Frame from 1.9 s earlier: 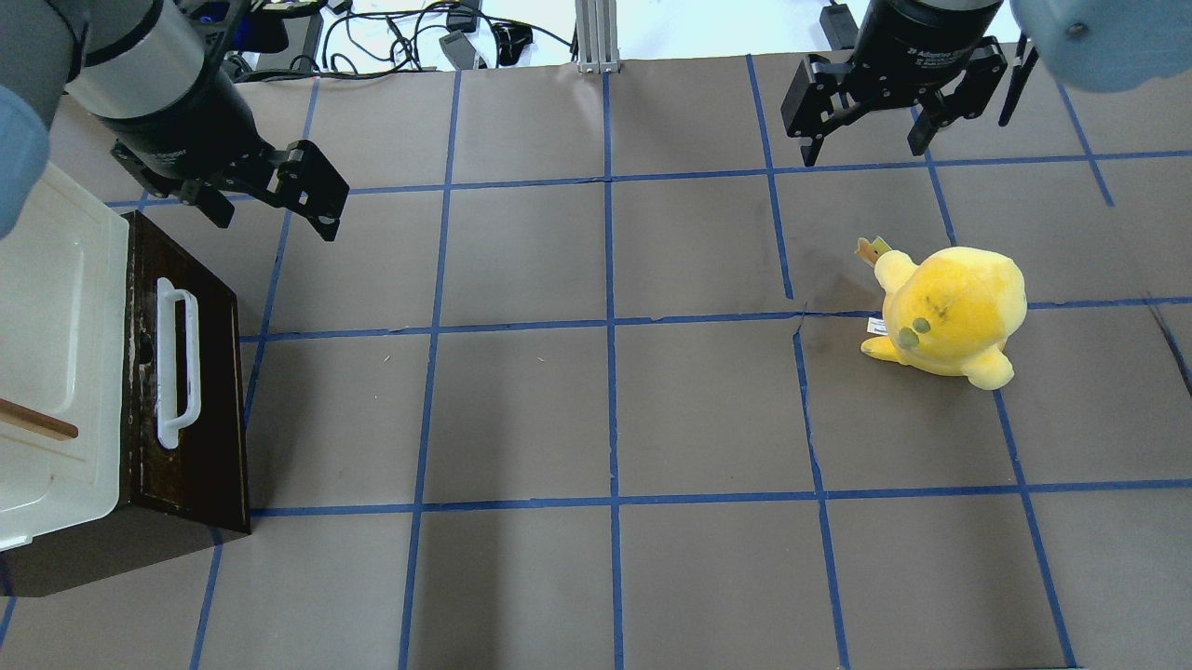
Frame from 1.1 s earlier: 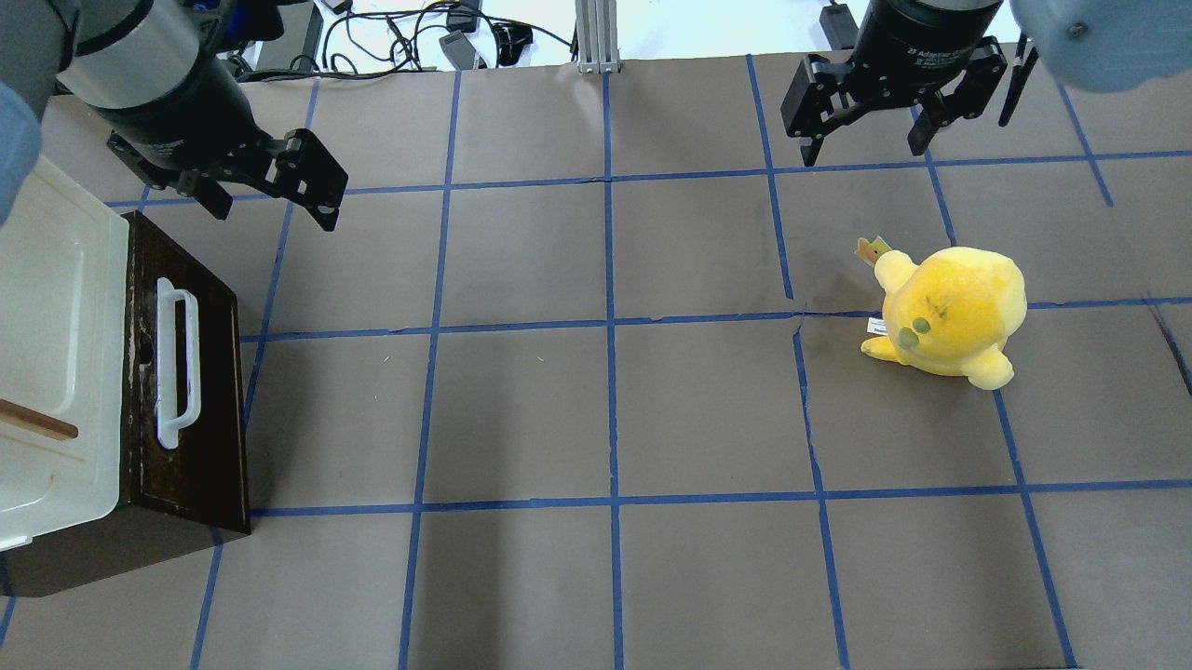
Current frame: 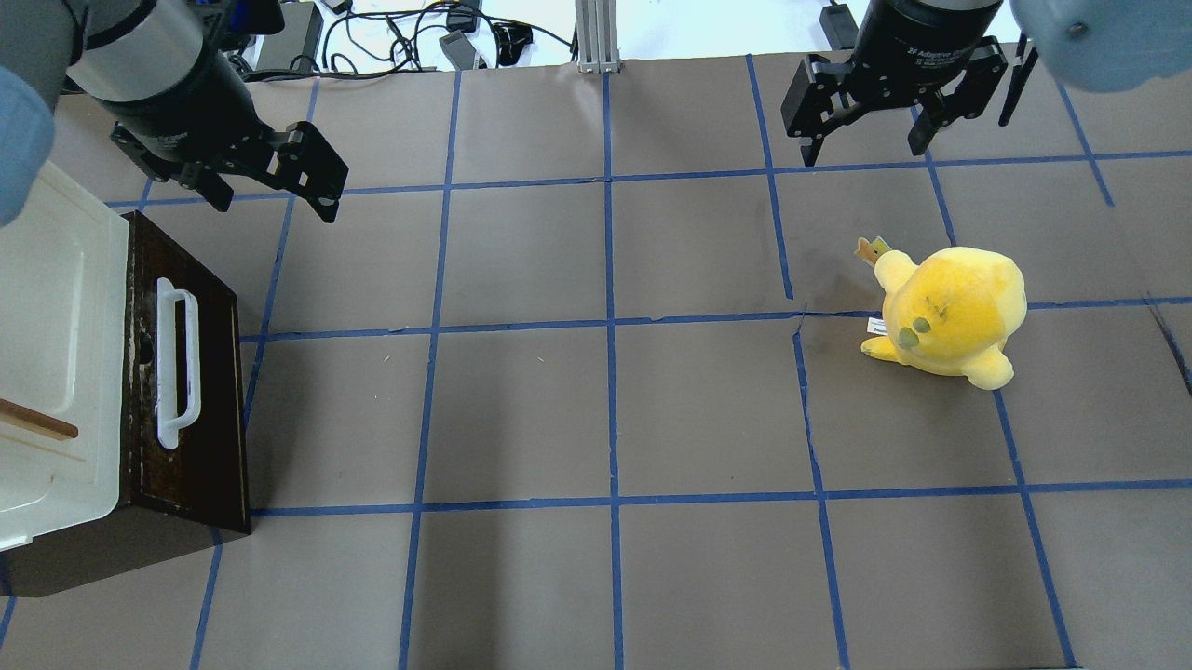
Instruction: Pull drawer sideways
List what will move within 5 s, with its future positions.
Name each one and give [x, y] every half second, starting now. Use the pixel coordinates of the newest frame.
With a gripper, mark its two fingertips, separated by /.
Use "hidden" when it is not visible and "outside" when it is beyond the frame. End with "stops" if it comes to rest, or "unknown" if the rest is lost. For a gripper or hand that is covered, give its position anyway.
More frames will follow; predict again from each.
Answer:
robot's left gripper: [235, 205]/[331, 213] [233, 221]/[328, 227] [221, 258]/[314, 265] [222, 276]/[309, 286] [212, 304]/[292, 317] [200, 309]/[271, 324] [186, 315]/[253, 331] [183, 332]/[244, 347] [174, 340]/[230, 353] stops

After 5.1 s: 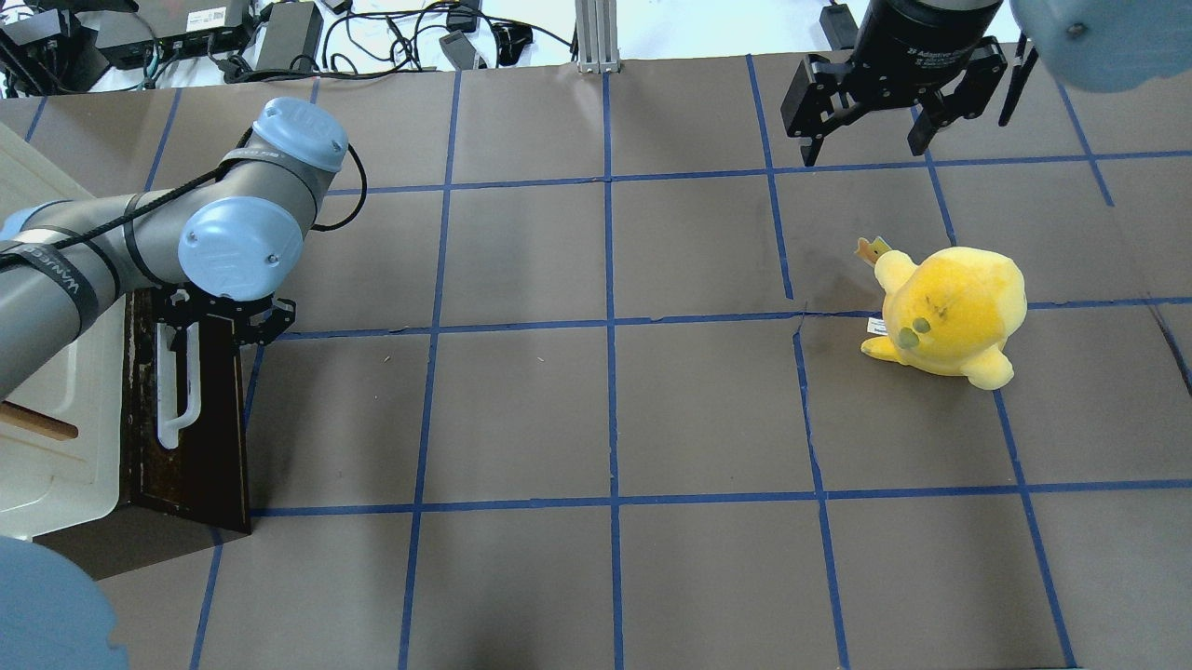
dark wooden drawer with white handle: [93, 385] [95, 385] [98, 384] [101, 383] [103, 383] [109, 381] [115, 378] [122, 376] [127, 374] [135, 371] [141, 369]
robot's left gripper: [180, 347]/[229, 357] [184, 353]/[227, 362] [194, 355]/[214, 359] [195, 352]/[206, 354] [198, 351]/[208, 353] [203, 349]/[213, 351] [210, 343]/[220, 345] [216, 341]/[225, 343] [223, 338]/[232, 340] [230, 335]/[239, 337] [238, 332]/[247, 334]

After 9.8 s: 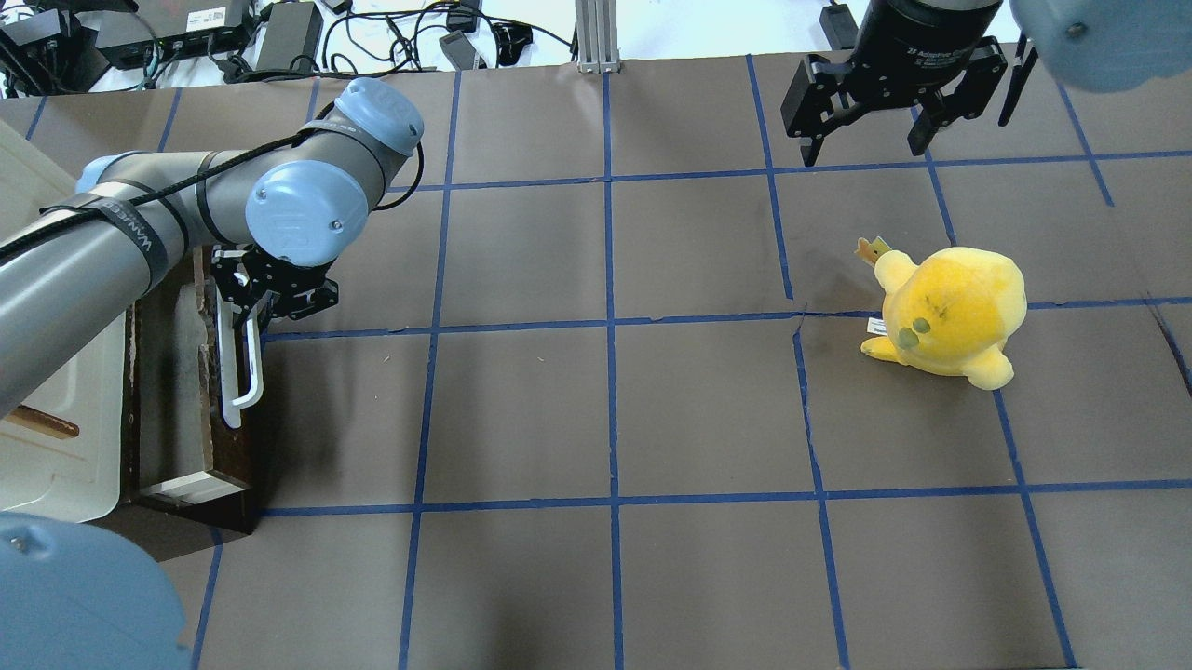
dark wooden drawer with white handle: [149, 370] [151, 369] [162, 367] [177, 364] [190, 361] [203, 358] stops
robot's left gripper: [241, 325]/[257, 329] [244, 321]/[260, 325] [254, 319]/[270, 323] [270, 313]/[285, 317] [287, 309]/[302, 313] [300, 305]/[315, 309] [297, 300]/[327, 307] [297, 263]/[375, 275] [283, 168]/[376, 185] [265, 137]/[362, 148] [240, 156]/[335, 167]

